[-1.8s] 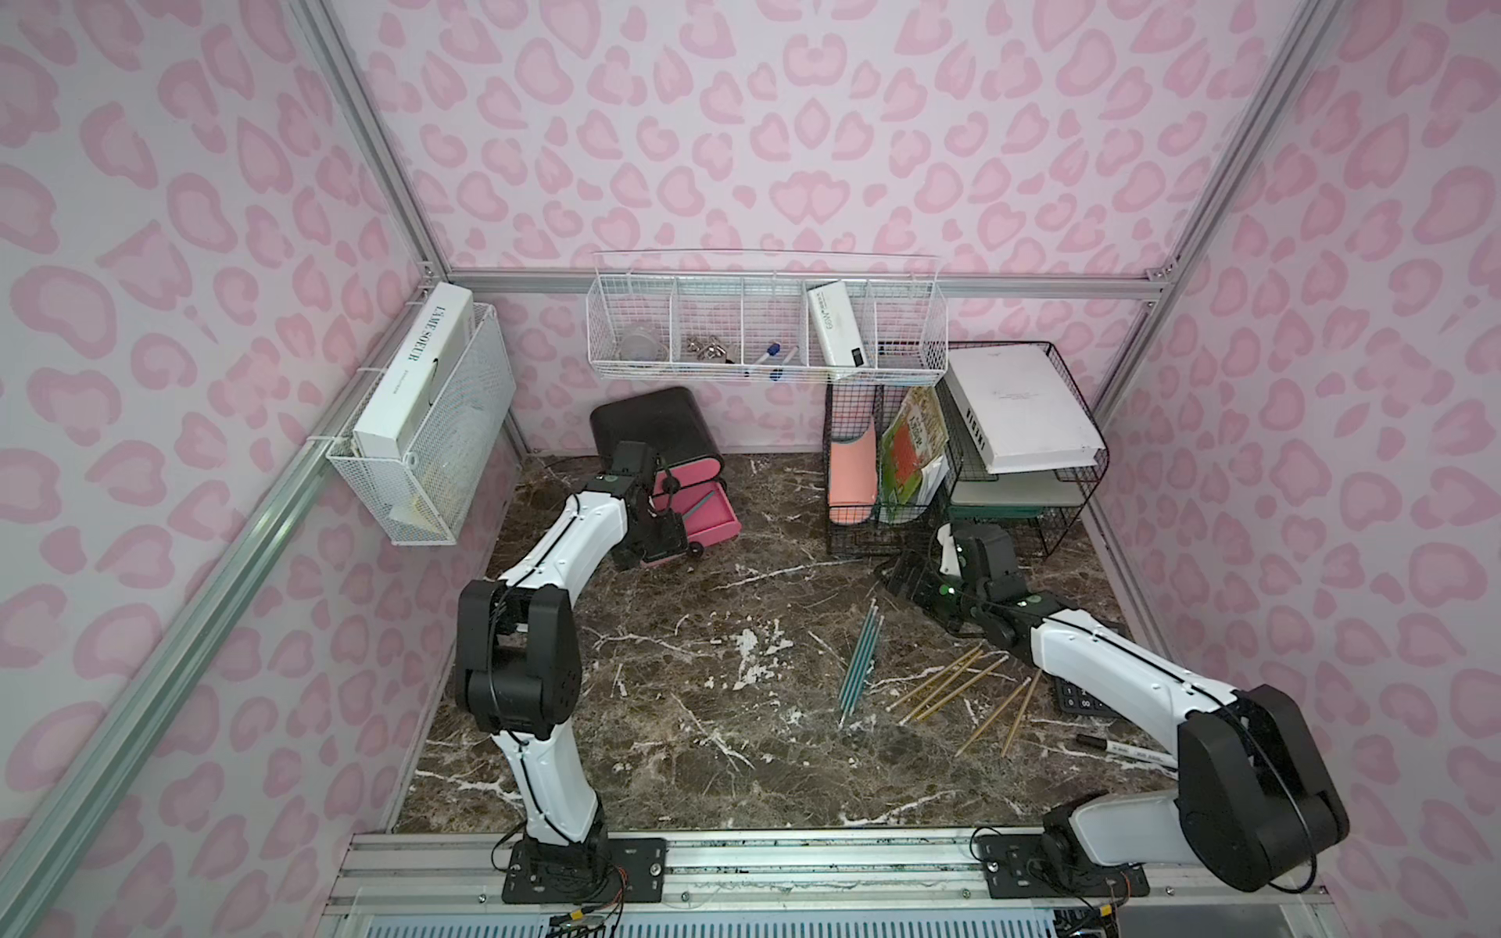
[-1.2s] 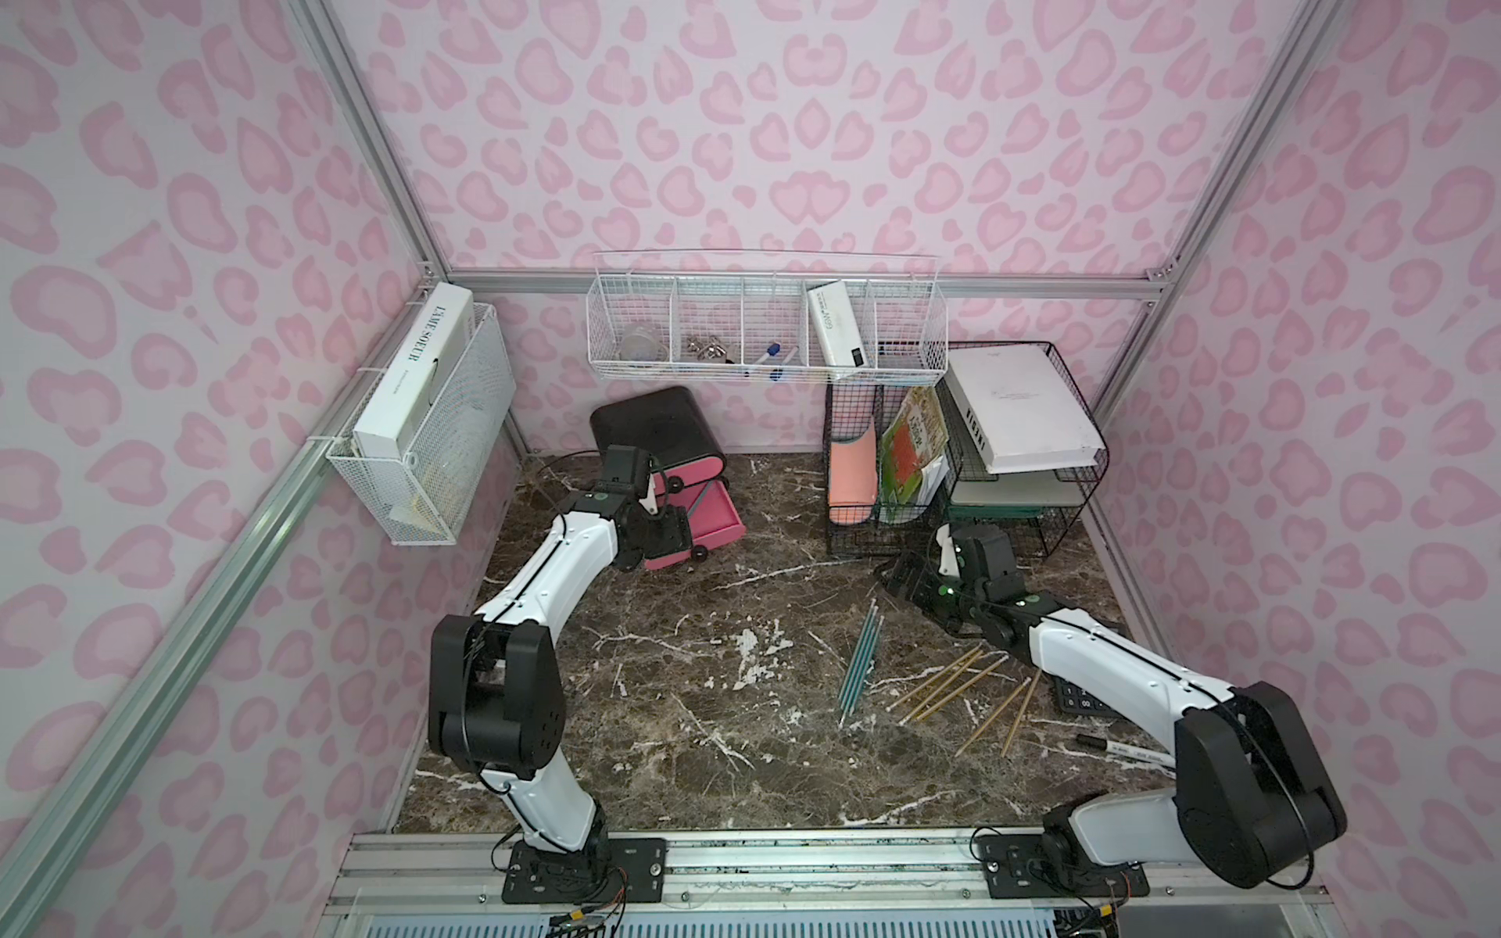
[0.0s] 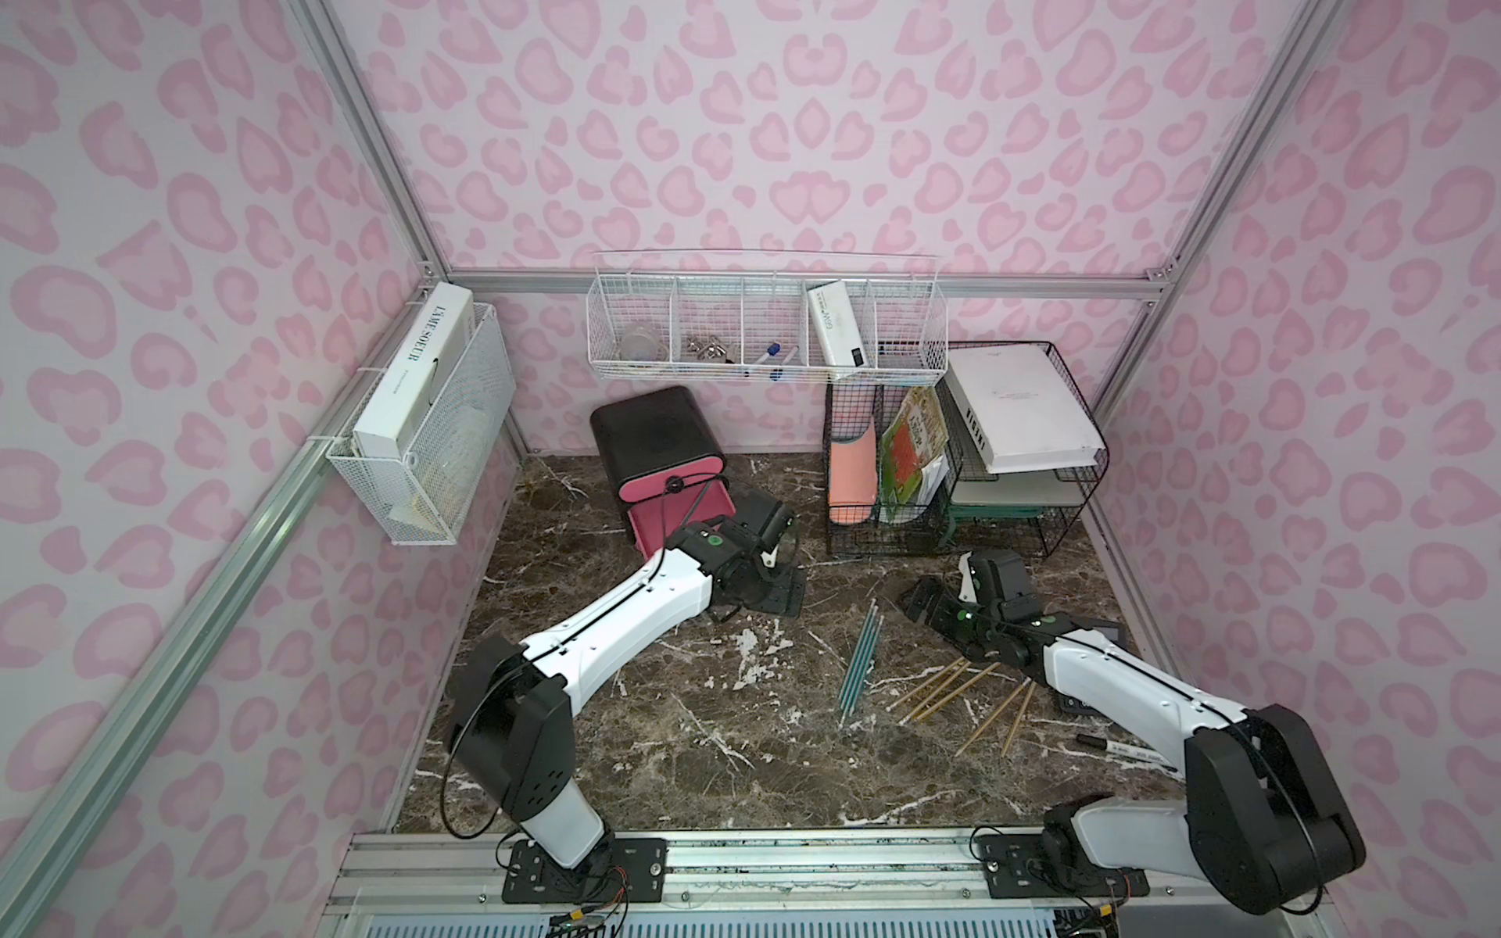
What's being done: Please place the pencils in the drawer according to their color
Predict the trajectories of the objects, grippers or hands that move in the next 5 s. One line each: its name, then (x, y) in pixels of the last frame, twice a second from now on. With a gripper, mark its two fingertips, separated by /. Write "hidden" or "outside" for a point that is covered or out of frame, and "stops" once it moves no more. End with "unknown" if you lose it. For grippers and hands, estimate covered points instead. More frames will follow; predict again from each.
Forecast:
left gripper: (793, 612)/(800, 593) (858, 652)/(873, 640) (858, 661)/(873, 654) (858, 656)/(872, 650) (854, 653)/(868, 648) (854, 654)/(867, 650) (854, 654)/(865, 652) (847, 642)/(859, 641) (846, 622)/(860, 623) (848, 607)/(865, 610) (848, 604)/(864, 606)

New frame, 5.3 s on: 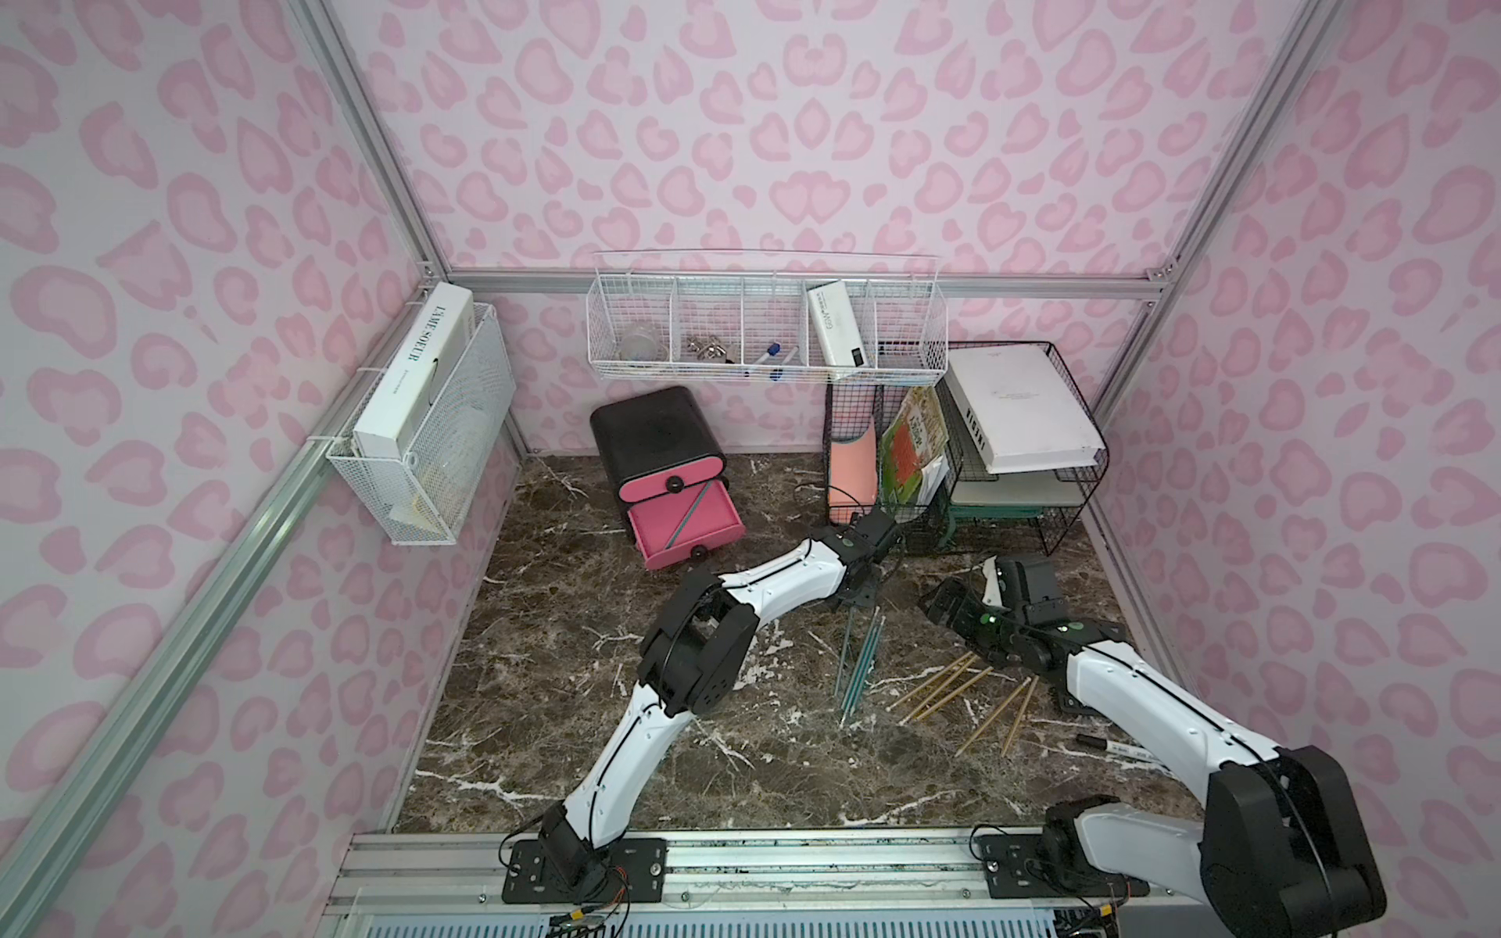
teal pencil: (844, 652) (844, 652) (844, 652) (844, 652) (844, 650) (842, 646) (828, 640) (783, 614) (745, 579) (715, 546) (697, 522)
left gripper: (847, 605)/(863, 607) (843, 608)/(858, 611) (842, 614)/(855, 615) (843, 621)/(852, 621) (844, 621)/(851, 621) (844, 618)/(851, 618) (833, 612)/(840, 614) (793, 587)/(800, 589) (758, 553)/(765, 555) (729, 521)/(736, 524) (712, 503)/(719, 505)
right gripper: (919, 603)/(941, 582) (919, 603)/(941, 582) (919, 603)/(941, 582) (919, 603)/(941, 582) (919, 603)/(941, 582) (919, 603)/(941, 582) (919, 603)/(941, 582) (903, 600)/(924, 578) (882, 597)/(904, 575) (865, 596)/(887, 572) (859, 594)/(880, 572)

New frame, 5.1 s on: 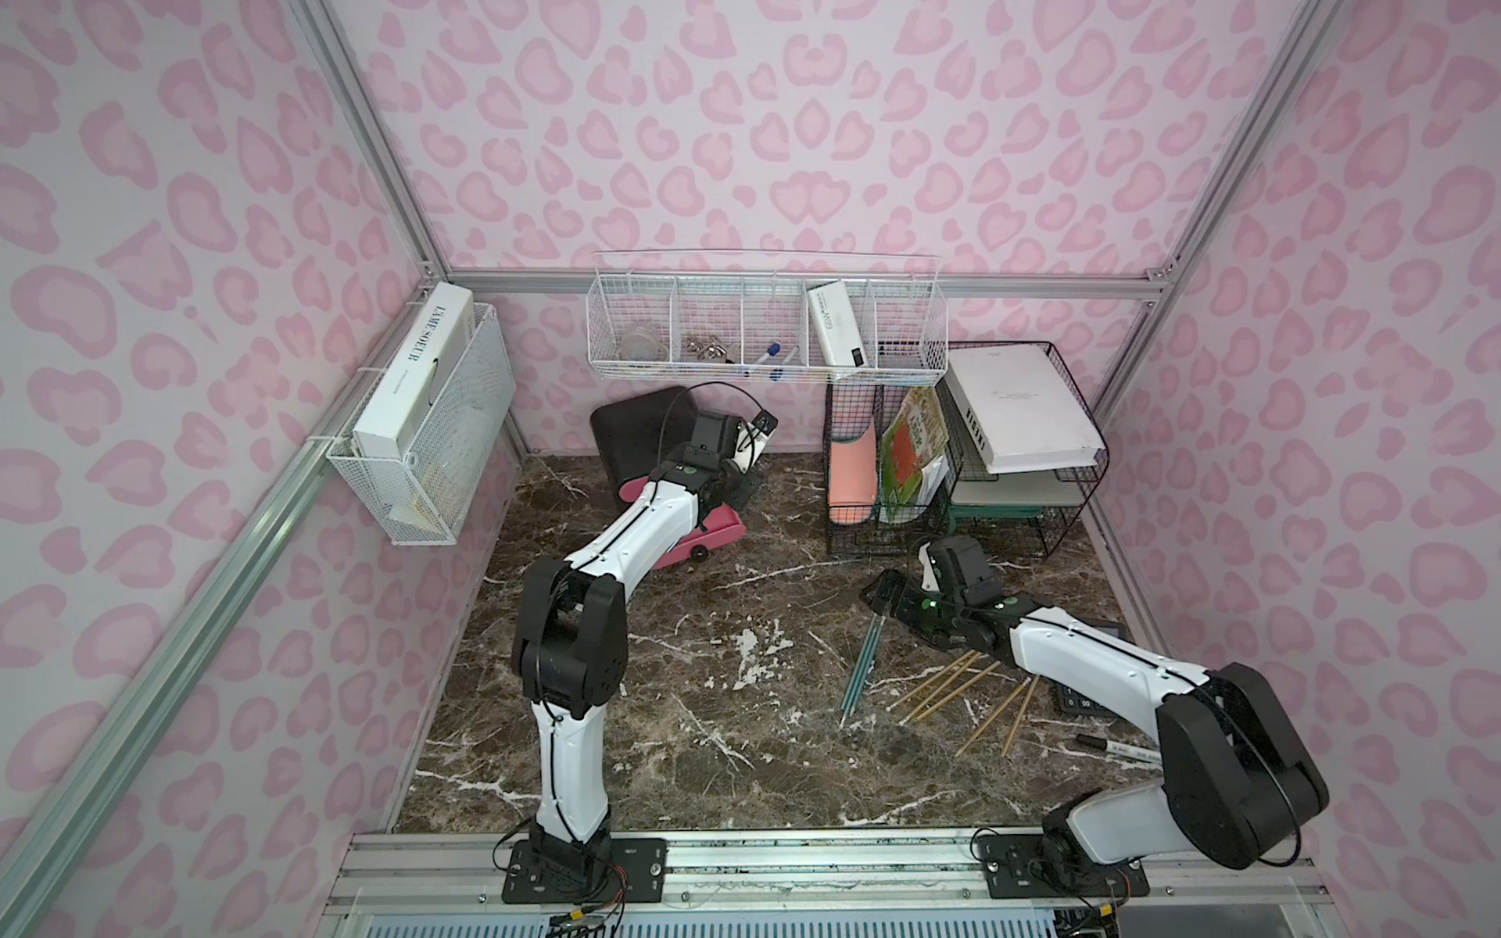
left gripper: (708, 499)/(715, 502) (699, 490)/(706, 492) (697, 497)/(704, 499) (694, 498)/(705, 503) (692, 492)/(708, 497) (748, 550)/(765, 553) (804, 607)/(822, 608) (861, 664)/(879, 664) (841, 725)/(860, 730) stops
right gripper: (858, 593)/(879, 572) (854, 596)/(875, 572) (854, 596)/(875, 572) (854, 593)/(875, 569) (856, 591)/(877, 567) (880, 595)/(902, 572) (905, 599)/(927, 577) (929, 603)/(952, 582) stops

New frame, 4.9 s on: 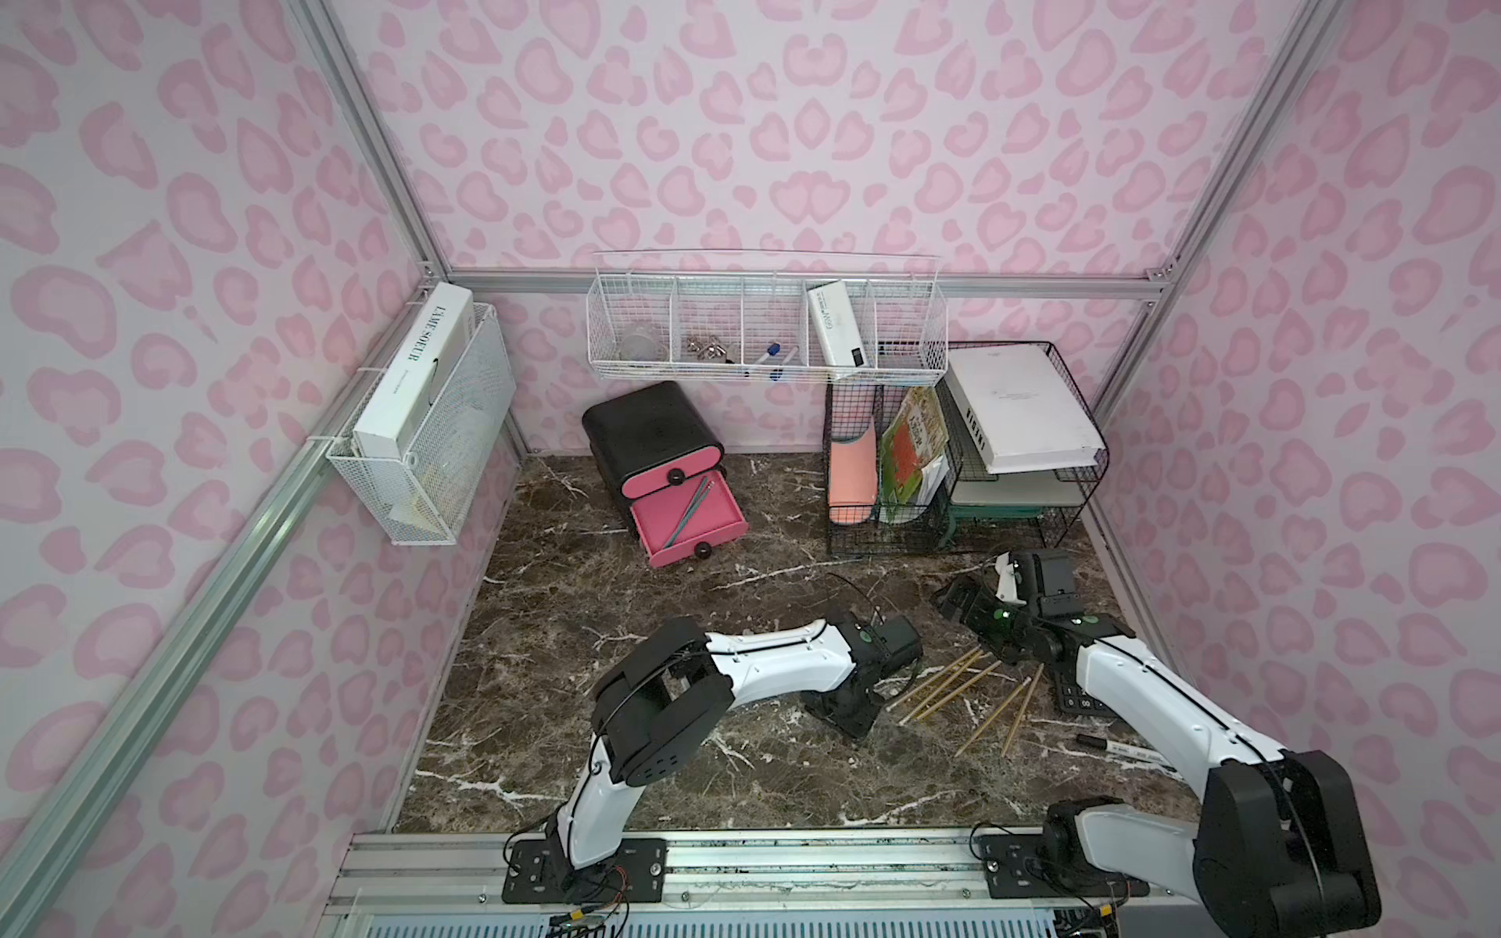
left gripper: (840, 732)/(858, 739) (840, 727)/(858, 734) (842, 725)/(856, 729) (847, 725)/(854, 727) (842, 711)/(849, 713) (803, 670)/(810, 672) (722, 610)/(729, 613) (680, 571)/(687, 573) (670, 554)/(677, 557) (668, 544)/(679, 550) (667, 539)/(681, 546)
right gripper: (933, 596)/(954, 575) (933, 596)/(954, 575) (933, 596)/(954, 575) (933, 596)/(954, 575) (930, 593)/(953, 572) (923, 591)/(944, 570) (907, 586)/(928, 565) (894, 582)/(915, 561) (886, 580)/(907, 560) stops

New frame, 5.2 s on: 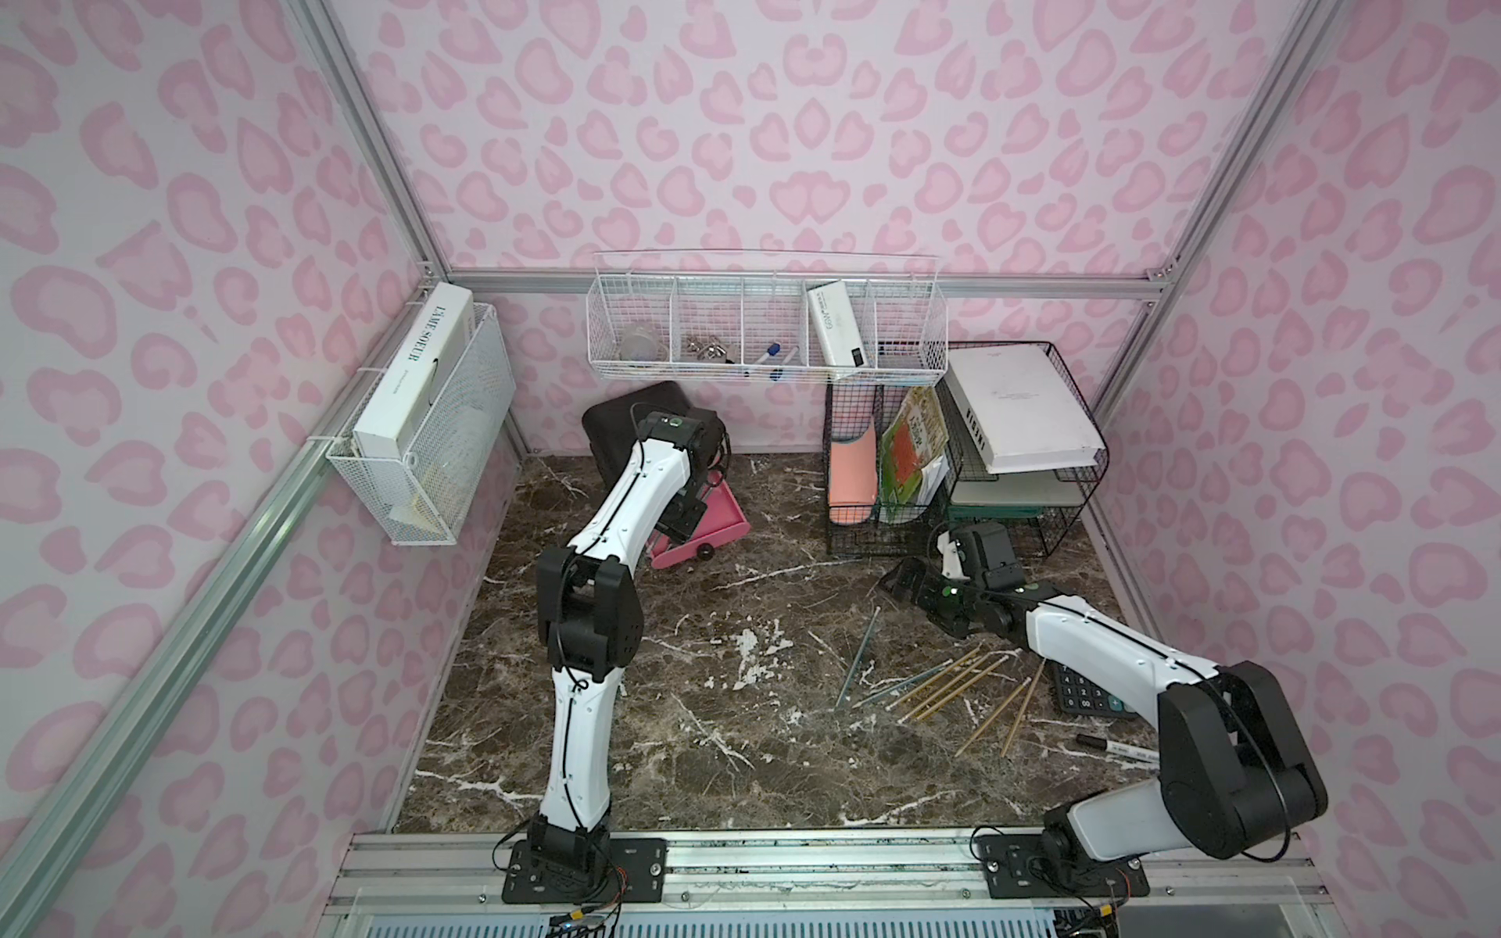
teal pencil: (858, 657) (858, 657) (858, 657) (858, 657) (858, 657) (858, 657) (858, 657) (858, 657) (856, 657) (847, 650) (788, 647)
left gripper: (666, 537)/(683, 544) (666, 530)/(683, 537) (736, 572)/(755, 577) (791, 600)/(810, 606) (845, 628)/(865, 635) (875, 643)/(895, 650) (870, 638)/(887, 644) (865, 633)/(879, 638) (863, 635)/(870, 638) (851, 628)/(858, 631) (804, 624)/(811, 626)
right gripper: (879, 582)/(901, 560) (875, 582)/(896, 560) (896, 579)/(917, 560) (923, 586)/(944, 566) (950, 592)/(971, 571) (966, 596)/(987, 575) stops

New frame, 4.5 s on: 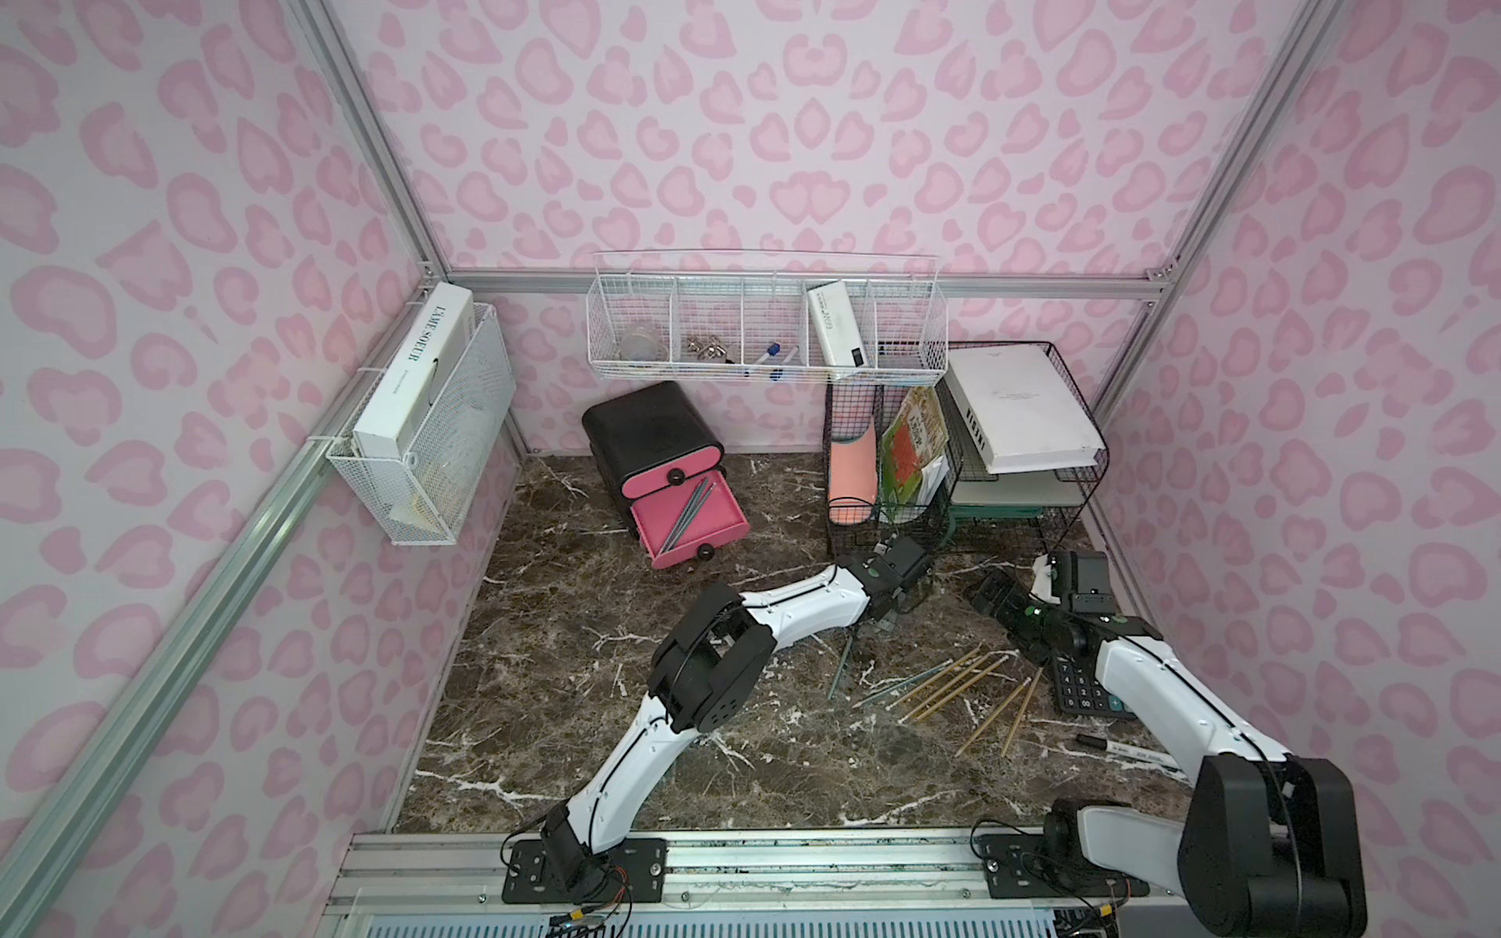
teal pencil: (847, 650) (788, 647) (753, 617) (718, 553) (701, 518) stops
left gripper: (851, 628)/(858, 631) (804, 624)/(811, 626) (779, 586)/(786, 589) (741, 523)/(748, 525) (722, 492)/(729, 495) (710, 493)/(717, 495) (701, 502)/(708, 504) (699, 487)/(714, 493) (752, 543)/(768, 543) (816, 622)/(834, 614) (868, 701)/(890, 689)
right gripper: (966, 593)/(987, 572) (966, 593)/(987, 572) (945, 593)/(969, 570) (915, 596)/(936, 575) (894, 596)/(915, 572) (890, 592)/(911, 569) (889, 591)/(910, 567) (889, 589)/(910, 566) (919, 592)/(940, 570) (952, 597)/(973, 575) (960, 600)/(981, 579)

